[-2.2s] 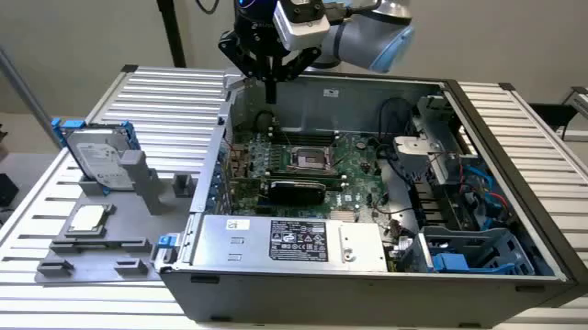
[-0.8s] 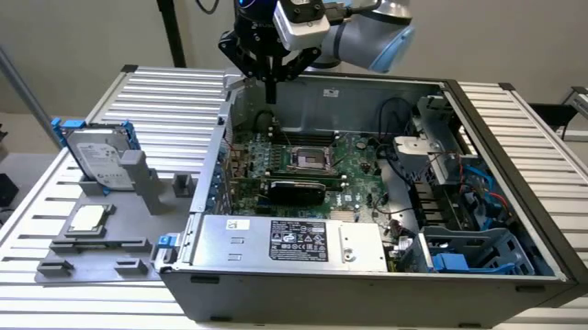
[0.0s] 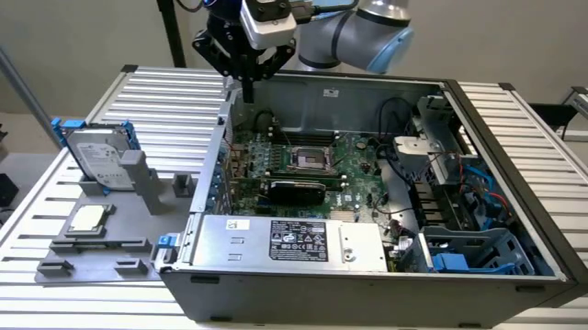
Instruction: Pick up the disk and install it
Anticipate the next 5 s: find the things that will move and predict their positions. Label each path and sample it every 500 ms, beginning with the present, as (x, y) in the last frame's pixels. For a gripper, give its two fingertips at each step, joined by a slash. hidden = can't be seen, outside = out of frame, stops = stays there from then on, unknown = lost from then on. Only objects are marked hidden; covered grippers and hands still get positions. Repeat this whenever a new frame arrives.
black two-finger gripper: (245, 102)/(252, 102) (229, 101)/(236, 101) (214, 101)/(220, 100) (198, 100)/(204, 99) (182, 100)/(188, 99) (166, 99)/(172, 97) (151, 98)/(157, 96) (135, 97)/(141, 95) (119, 96)/(126, 94) (103, 95)/(110, 94) (87, 95)/(94, 93)

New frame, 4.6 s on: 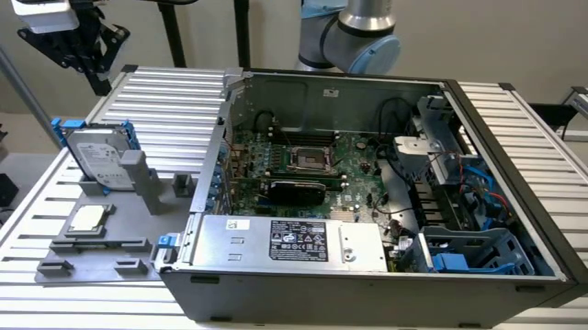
black two-finger gripper: (100, 95)/(107, 93) (84, 95)/(91, 93) (72, 95)/(79, 92) (65, 95)/(72, 92) (58, 94)/(66, 91) (52, 94)/(59, 91) stops

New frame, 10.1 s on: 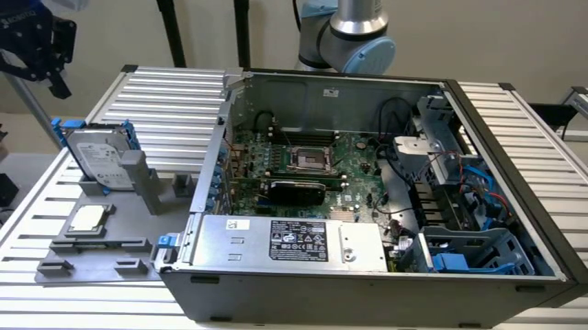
black two-finger gripper: (62, 99)/(69, 95) (62, 99)/(69, 96) (62, 100)/(69, 96) (62, 100)/(69, 97) (62, 101)/(69, 97) (60, 102)/(67, 99) (58, 105)/(65, 101) (56, 107)/(63, 103) (57, 111)/(66, 103) (57, 117)/(69, 102) (58, 124)/(72, 104)

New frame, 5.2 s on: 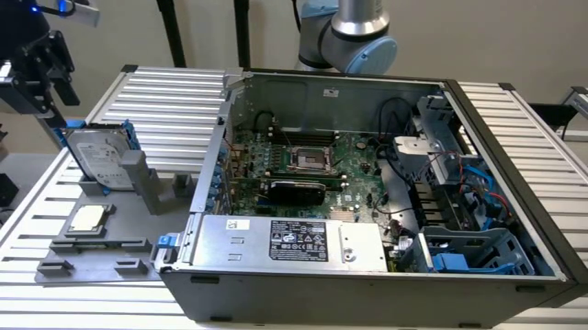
black two-finger gripper: (59, 126)/(73, 105) (62, 131)/(76, 109) (66, 135)/(79, 112) (69, 139)/(83, 116) (73, 142)/(85, 120) (75, 144)/(86, 124) (77, 146)/(87, 128) (79, 147)/(87, 131) (80, 148)/(86, 134) stops

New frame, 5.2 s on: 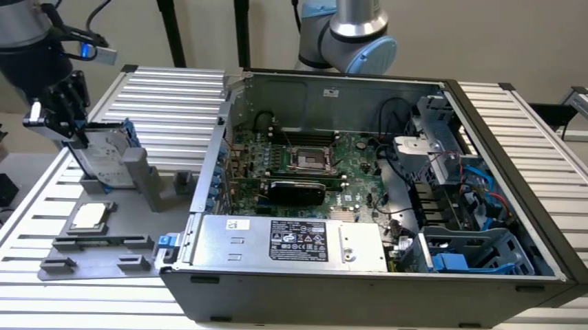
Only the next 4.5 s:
hard drive in blue caddy: (104, 155) (104, 156) (104, 156) (104, 156) (103, 155) (102, 149) (99, 141) (97, 130) (95, 119) (95, 108)
black two-finger gripper: (80, 148)/(85, 137) (79, 150)/(84, 139) (78, 150)/(84, 139) (78, 150)/(84, 139) (77, 149)/(83, 138) (75, 143)/(80, 132) (71, 134)/(76, 123) (67, 121)/(72, 110) (63, 109)/(69, 98) (61, 96)/(66, 85)

